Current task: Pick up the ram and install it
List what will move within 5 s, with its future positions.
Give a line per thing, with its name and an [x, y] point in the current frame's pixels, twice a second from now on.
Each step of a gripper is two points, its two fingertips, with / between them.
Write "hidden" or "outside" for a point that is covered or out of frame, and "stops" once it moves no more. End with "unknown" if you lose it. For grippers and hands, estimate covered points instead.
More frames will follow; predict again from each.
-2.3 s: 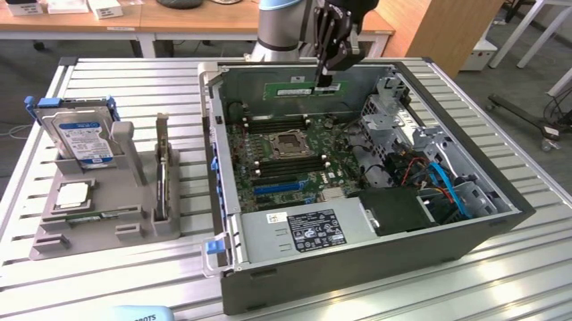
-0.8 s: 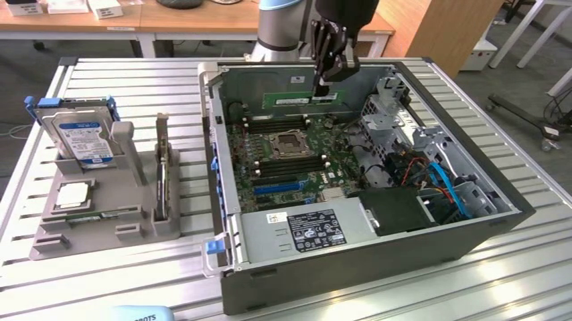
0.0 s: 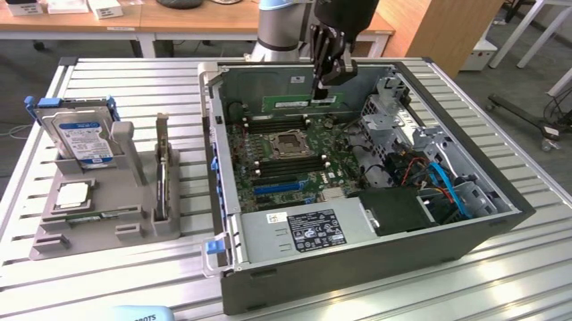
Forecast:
green RAM stick: [302, 102] [301, 105] [303, 106] [305, 106] [306, 106] [307, 106] [308, 106] [308, 108] [308, 109] stops
gripper: [317, 97]/[317, 98] [316, 100]/[316, 101] [316, 100]/[316, 101] [319, 100]/[320, 101] [322, 101]/[322, 101] [322, 101]/[323, 101] [322, 100]/[322, 101] [322, 102]/[322, 102] [321, 104]/[321, 105] stops

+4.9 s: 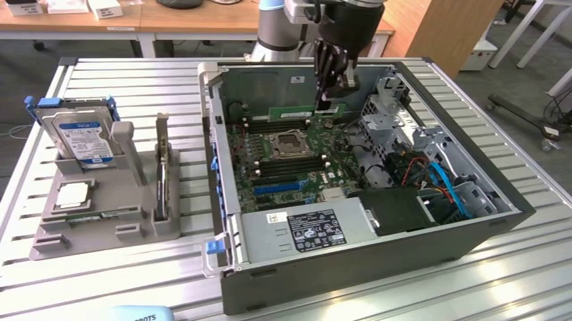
green RAM stick: [307, 112] [307, 115] [306, 118] [305, 120] [304, 122] [304, 124] [303, 127] [302, 130] [301, 133] [300, 136] [299, 138]
gripper: [320, 108]/[320, 108] [320, 110]/[320, 110] [319, 113]/[319, 113] [318, 116]/[318, 116] [317, 119]/[317, 119] [316, 121]/[317, 121] [316, 123]/[316, 123] [315, 126]/[315, 127] [314, 130]/[314, 130] [313, 133]/[313, 133] [312, 136]/[313, 136]

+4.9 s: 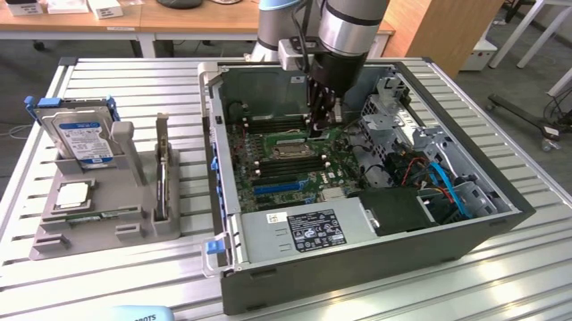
green RAM stick: [299, 138] [299, 139] [299, 141] [300, 142] [301, 142] [302, 143] [302, 144] [301, 145] stops

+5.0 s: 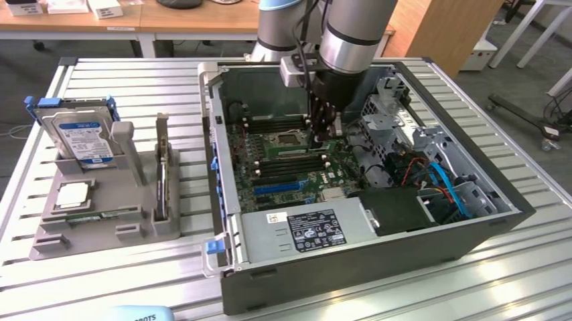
green RAM stick: [300, 150] [300, 152] [300, 154] [299, 155] [298, 156] [298, 157] [297, 158] stops
gripper: [313, 146]/[314, 147] [313, 148]/[313, 148] [312, 150]/[313, 150] [312, 150]/[312, 150] [310, 150]/[310, 151] [309, 151]/[309, 152] [309, 152]/[309, 153] stops

